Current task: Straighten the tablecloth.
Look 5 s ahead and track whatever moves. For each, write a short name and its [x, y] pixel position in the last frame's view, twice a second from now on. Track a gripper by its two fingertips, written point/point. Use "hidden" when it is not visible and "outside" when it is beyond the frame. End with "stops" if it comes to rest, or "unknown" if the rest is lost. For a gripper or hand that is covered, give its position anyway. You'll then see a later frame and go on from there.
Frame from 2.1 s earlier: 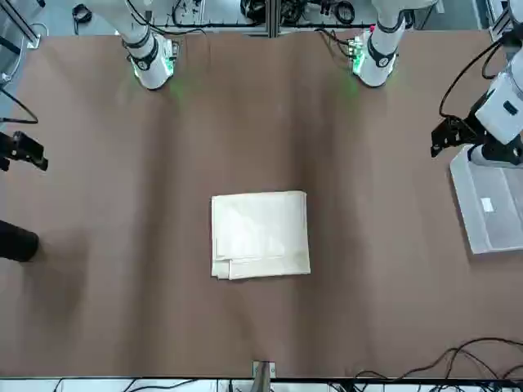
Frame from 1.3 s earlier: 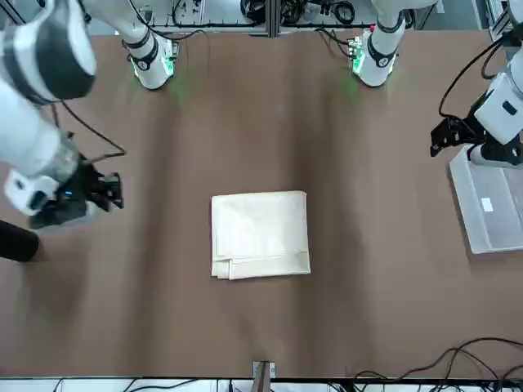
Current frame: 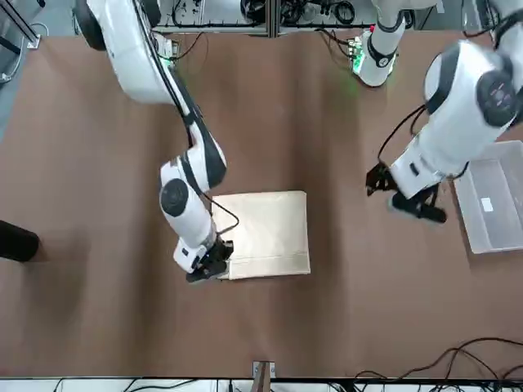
right gripper: [369, 194]/[392, 199] [342, 213]/[362, 220] [315, 231]/[331, 240] [293, 247]/[306, 257] [287, 250]/[302, 258] [287, 250]/[299, 256] [288, 247]/[297, 252] [289, 242]/[297, 248] [290, 235]/[298, 244] [291, 232]/[298, 241] [292, 227]/[299, 236]

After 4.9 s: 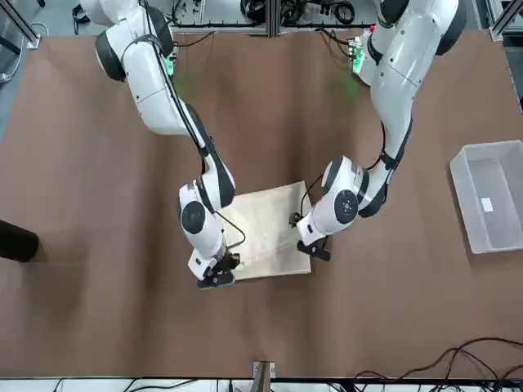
cream tablecloth: [260, 231] [260, 231] [260, 230] [260, 230] [260, 230] [259, 228] [258, 224] [257, 219] [255, 207] stops
right gripper: [292, 228]/[299, 237] [294, 225]/[301, 235] [296, 225]/[302, 234] [298, 226]/[302, 234] [297, 225]/[302, 231] [282, 204]/[285, 209] [274, 180]/[277, 185] [262, 165]/[266, 169] [252, 141]/[256, 144] [247, 134]/[251, 136] [247, 134]/[256, 140]

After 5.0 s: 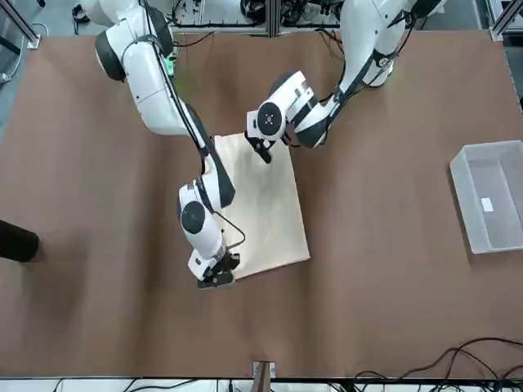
left gripper: [235, 265]/[230, 273] [236, 267]/[231, 274] [233, 269]/[225, 275] [215, 255]/[206, 261] [202, 221]/[192, 225] [208, 197]/[197, 199] [216, 186]/[204, 188] [216, 187]/[205, 190] [219, 187]/[208, 188] [222, 186]/[211, 187] [229, 182]/[219, 184]
right gripper: [247, 134]/[256, 140] [252, 144]/[263, 152] [268, 165]/[282, 174] [305, 176]/[322, 187] [352, 181]/[374, 185] [375, 179]/[401, 181] [386, 169]/[413, 170] [394, 169]/[423, 169] [403, 171]/[434, 170] [408, 172]/[441, 170] [419, 175]/[454, 174]

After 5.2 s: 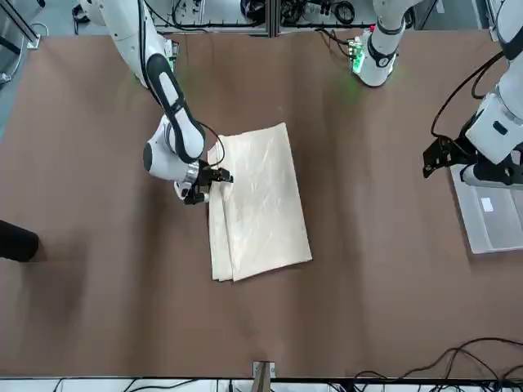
cream tablecloth: [256, 204] [258, 205] [248, 212] [214, 214] [181, 215] [159, 217] [155, 218] stops
left gripper: [233, 180]/[224, 181] [229, 183]/[224, 183] [217, 190]/[212, 189] [187, 188]/[182, 187] [157, 186]/[152, 185] [138, 184]/[131, 185] [135, 181]/[124, 188] [135, 183]/[121, 193] [135, 193]/[120, 202] [134, 204]/[120, 211] [135, 206]/[123, 212]
right gripper: [425, 177]/[462, 176] [433, 179]/[470, 179] [437, 174]/[474, 175] [434, 173]/[471, 174] [431, 173]/[468, 174] [430, 173]/[466, 174] [431, 173]/[468, 174] [432, 173]/[469, 174] [433, 173]/[470, 174] [438, 167]/[476, 168] [447, 155]/[485, 156]

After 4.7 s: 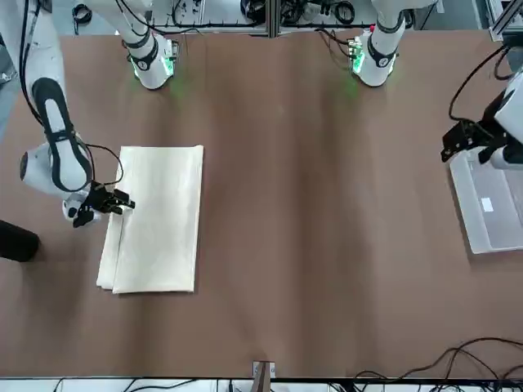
cream tablecloth: [154, 219] [154, 219] [154, 219] [154, 219] [155, 218] [156, 218] [158, 217] [162, 217] [193, 213] [204, 212] [208, 212]
left gripper: [135, 206]/[122, 212] [135, 207]/[123, 212] [136, 206]/[124, 211] [137, 205]/[126, 210] [138, 205]/[131, 206] [149, 203]/[144, 203] [167, 200]/[162, 201] [209, 191]/[204, 192] [265, 172]/[260, 176] [273, 175]/[260, 178] [250, 188]/[230, 189]
right gripper: [444, 162]/[481, 163] [449, 150]/[487, 152] [452, 153]/[491, 155] [455, 155]/[493, 157] [455, 157]/[493, 159] stops

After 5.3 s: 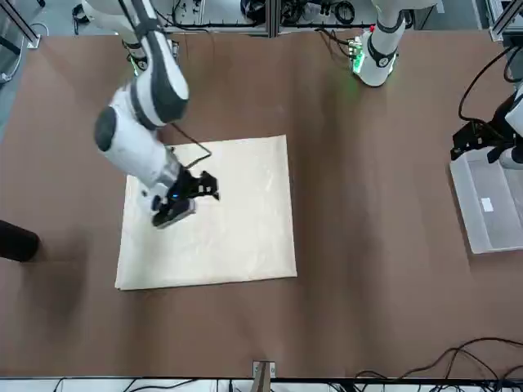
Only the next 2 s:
left gripper: [219, 198]/[198, 199] [136, 202]/[108, 200] [67, 176]/[32, 178] [54, 160]/[17, 160] [52, 158]/[14, 157]

